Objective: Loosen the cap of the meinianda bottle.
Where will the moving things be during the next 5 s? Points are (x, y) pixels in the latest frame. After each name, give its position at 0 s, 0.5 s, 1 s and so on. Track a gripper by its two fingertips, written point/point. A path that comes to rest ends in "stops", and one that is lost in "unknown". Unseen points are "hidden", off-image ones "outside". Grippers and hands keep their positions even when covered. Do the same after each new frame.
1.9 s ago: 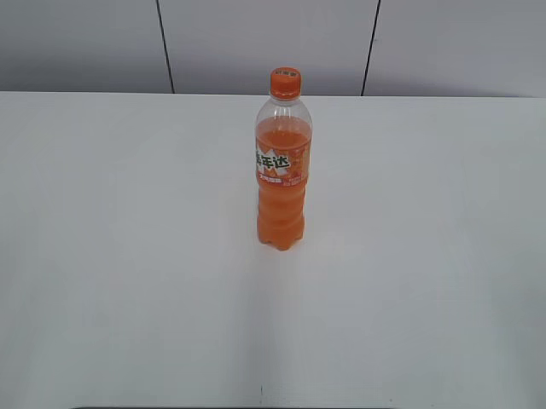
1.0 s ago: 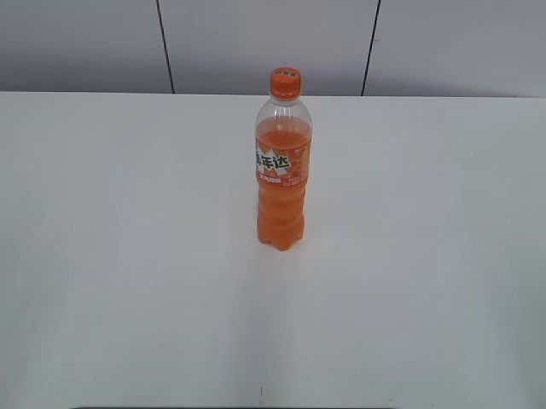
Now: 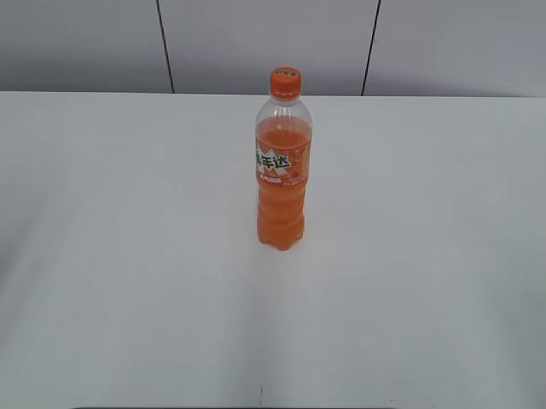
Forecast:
robot's left gripper: outside outside outside outside/(10, 90) (105, 110)/(125, 124) (158, 145)/(178, 170) (233, 153)/(249, 181) (287, 163)/(302, 193) (294, 171)/(309, 200) (295, 175)/(306, 197) (299, 181)/(308, 205)

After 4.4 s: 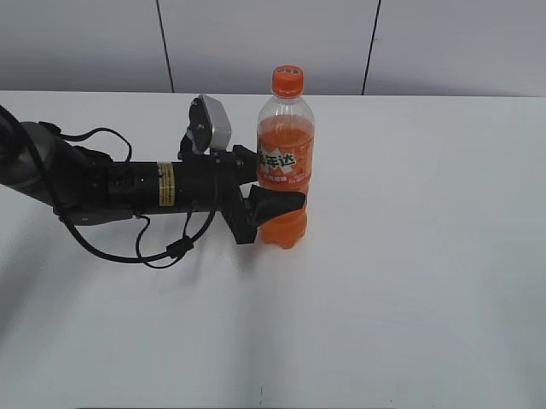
orange soda bottle: (285, 163) (287, 167) (289, 171) stops
orange bottle cap: (288, 79) (291, 83) (293, 87) stops
robot's left gripper: (295, 174)/(306, 196) (298, 180)/(308, 203) (302, 186)/(310, 211) stops
robot's right gripper: outside outside outside outside (543, 47)/outside (370, 26)/(416, 24) (285, 52)/(328, 46) (279, 78)/(321, 71) (275, 93)/(315, 86) (277, 94)/(310, 88) (273, 98)/(304, 93)

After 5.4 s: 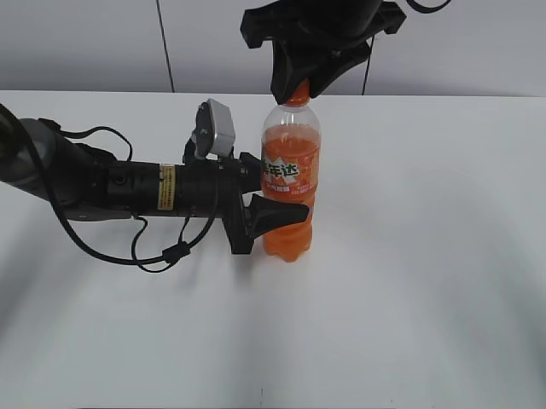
robot's right gripper: (278, 98)/(302, 94) (284, 105)/(294, 88) (300, 106)/(286, 85) (303, 104)/(286, 83) (297, 88)/(275, 44) (274, 57)/(320, 51) (266, 84)/(313, 83) (270, 91)/(309, 89) (273, 96)/(305, 94) (278, 97)/(302, 93) (294, 107)/(290, 86)

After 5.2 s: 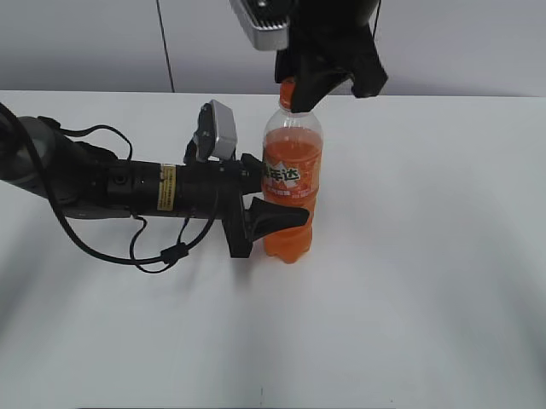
robot's right gripper: (303, 105)/(289, 84) (306, 104)/(288, 84) (307, 106)/(284, 67) (306, 59)/(293, 5) (269, 18)/(324, 18) (262, 66)/(317, 70) (271, 88)/(316, 87) (279, 93)/(305, 92) (281, 99)/(299, 87) (295, 107)/(284, 85) (298, 106)/(281, 85)

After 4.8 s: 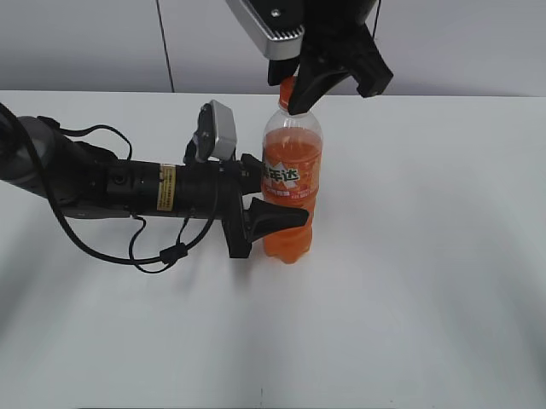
robot's right gripper: (298, 106)/(281, 85) (299, 106)/(281, 85) (300, 103)/(283, 82) (301, 104)/(286, 81) (286, 86)/(272, 35) (267, 15)/(326, 17) (270, 57)/(326, 57) (264, 88)/(317, 86) (274, 94)/(300, 93) (275, 100)/(292, 88) (291, 105)/(279, 84)

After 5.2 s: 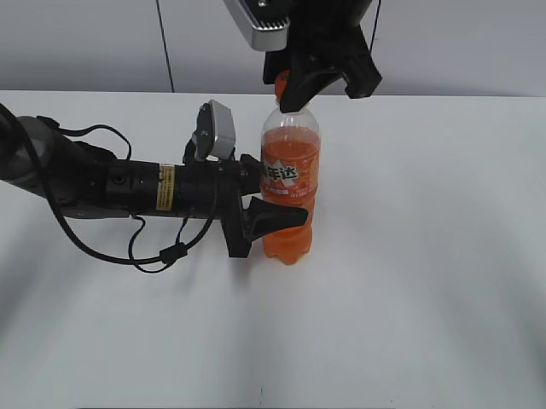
orange bottle cap: (291, 85) (289, 74) (312, 32) (353, 0) (462, 40) (445, 154) (423, 197) (417, 207) stops
robot's left gripper: (301, 193)/(308, 217) (301, 193)/(308, 217) (302, 193)/(308, 217) (302, 193)/(308, 217) (302, 193)/(308, 217) (302, 193)/(308, 217) (302, 193)/(309, 217) (302, 193)/(309, 217) (294, 190)/(304, 225) (248, 185)/(251, 221) (179, 144)/(190, 177)
robot's right gripper: (289, 106)/(275, 84) (283, 96)/(270, 73) (281, 23)/(289, 2) outside (446, 41)/(470, 41) (425, 163)/(445, 162) (407, 195)/(425, 194) (399, 211)/(425, 209) (396, 193)/(436, 190) (405, 148)/(448, 146) (411, 113)/(455, 109)

